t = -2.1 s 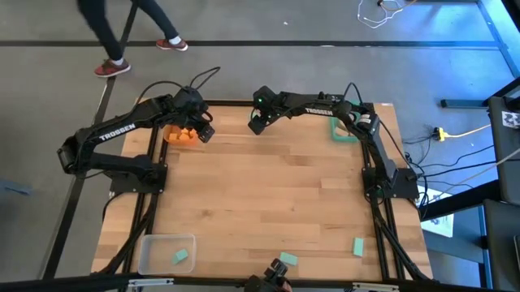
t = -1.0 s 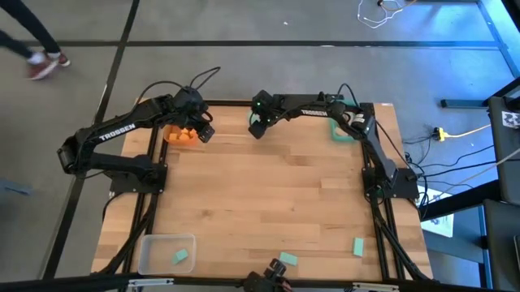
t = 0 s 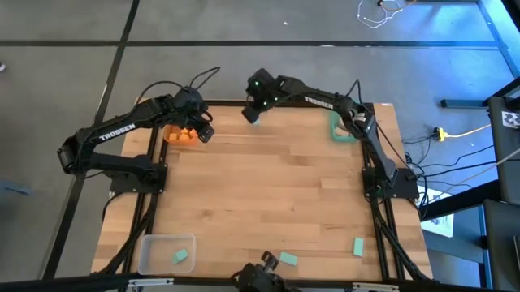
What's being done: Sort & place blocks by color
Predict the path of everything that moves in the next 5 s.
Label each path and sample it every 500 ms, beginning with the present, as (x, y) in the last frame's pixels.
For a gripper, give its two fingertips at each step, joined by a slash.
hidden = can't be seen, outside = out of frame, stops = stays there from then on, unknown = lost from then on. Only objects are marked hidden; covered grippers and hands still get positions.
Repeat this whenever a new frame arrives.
robot's right gripper: (247, 112)/(251, 108) (248, 108)/(252, 104) (248, 107)/(251, 105) (250, 112)/(256, 107) (249, 123)/(254, 118) (248, 118)/(253, 113) (251, 121)/(257, 115) (250, 120)/(256, 115) (249, 125)/(255, 120) (249, 124)/(252, 120) (245, 122)/(248, 118)

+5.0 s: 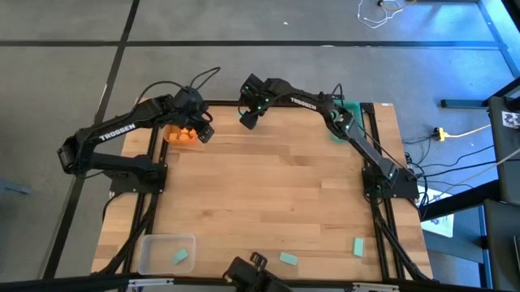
mint green block: (245, 113) (240, 127) (237, 136) (235, 138) (234, 136) (233, 135) (233, 135) (233, 136) (232, 138) (222, 151) (199, 176)
robot's left gripper: (205, 121)/(211, 127) (210, 123)/(211, 132) (223, 127)/(221, 137) (231, 133)/(229, 143) (230, 130)/(229, 139) (232, 132)/(230, 142) (231, 130)/(230, 139) (229, 126)/(228, 135) (231, 130)/(230, 138) (222, 140)/(222, 147) (194, 168)/(195, 174)
robot's right gripper: (245, 122)/(248, 118) (243, 134)/(244, 130) (240, 142)/(241, 138) (238, 142)/(238, 139) (236, 139)/(236, 136) (236, 139)/(236, 136) (236, 139)/(236, 136) (235, 140)/(236, 137) (236, 141)/(236, 138) (236, 135)/(237, 131) (245, 117)/(245, 110)

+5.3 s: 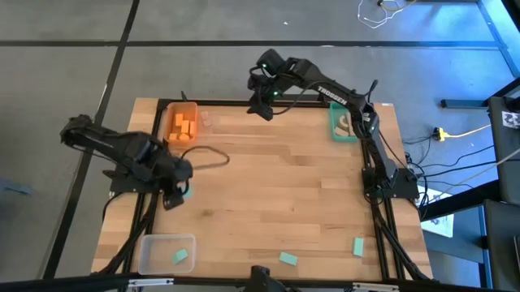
mint green block: (186, 191) hidden (171, 243) (169, 246) stops
robot's left gripper: (178, 195)/(180, 200) (162, 229)/(165, 234) (158, 250)/(162, 255) (156, 252)/(163, 259) (162, 229)/(170, 236) (183, 194)/(190, 202) (196, 175)/(202, 183) (203, 175)/(205, 185) stops
robot's right gripper: (247, 113)/(248, 105) (250, 114)/(250, 106) (258, 128)/(253, 121) (257, 129)/(253, 122) (269, 120)/(267, 112) (291, 128)/(289, 119) (329, 156)/(328, 148) (349, 183)/(358, 178) (353, 210)/(363, 207) (356, 236)/(367, 235) (355, 244)/(365, 243)

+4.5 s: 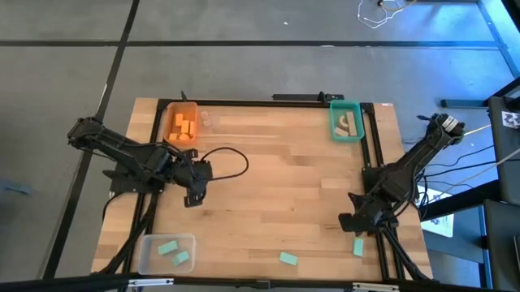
robot's right gripper: (356, 236)/(367, 235) (355, 244)/(365, 243) (358, 248)/(368, 246) (357, 246)/(367, 244) (355, 245)/(365, 243) (355, 243)/(365, 241) (354, 247)/(365, 245) (354, 250)/(364, 246) (357, 249)/(367, 246) (358, 253)/(367, 248) (356, 249)/(365, 245)

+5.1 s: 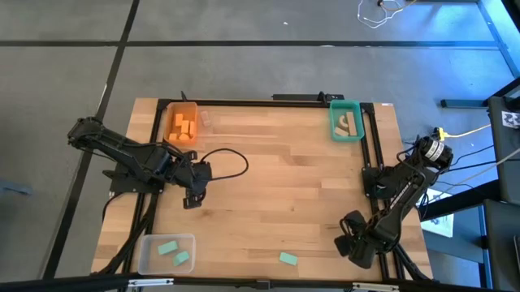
robot's right gripper: (356, 248)/(365, 244) (334, 256)/(342, 252) (321, 251)/(328, 247) (334, 257)/(344, 255) (353, 248)/(364, 246) (348, 258)/(358, 256) (312, 243)/(321, 238) (283, 210)/(289, 205) (279, 195)/(288, 191) (275, 199)/(283, 195) (271, 199)/(279, 195)

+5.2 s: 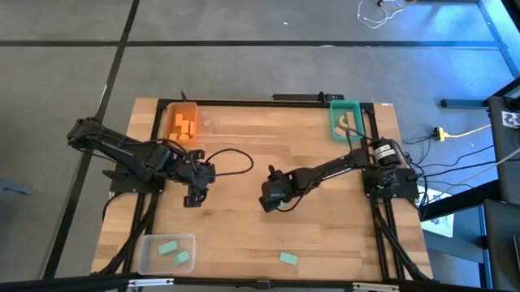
mint green block: (279, 200) (279, 200) hidden hidden hidden (221, 178) (221, 179) (221, 180) (219, 181) (218, 183) (208, 186)
robot's left gripper: (209, 178)/(208, 189) (209, 178)/(208, 189) (209, 179)/(208, 189) (207, 181)/(206, 192) (197, 176)/(196, 187) (189, 165)/(187, 176) (199, 162)/(196, 174) (220, 170)/(215, 180) (222, 175)/(217, 181) (220, 178)/(218, 181) (200, 185)/(198, 188)
robot's right gripper: (273, 202)/(280, 197) (273, 204)/(281, 199) (274, 203)/(281, 199) (270, 201)/(275, 197) (240, 190)/(243, 184) (217, 181)/(218, 175) (218, 182)/(218, 176) (219, 182)/(219, 177) (219, 181)/(218, 176) (219, 181)/(218, 176) (219, 173)/(218, 164)

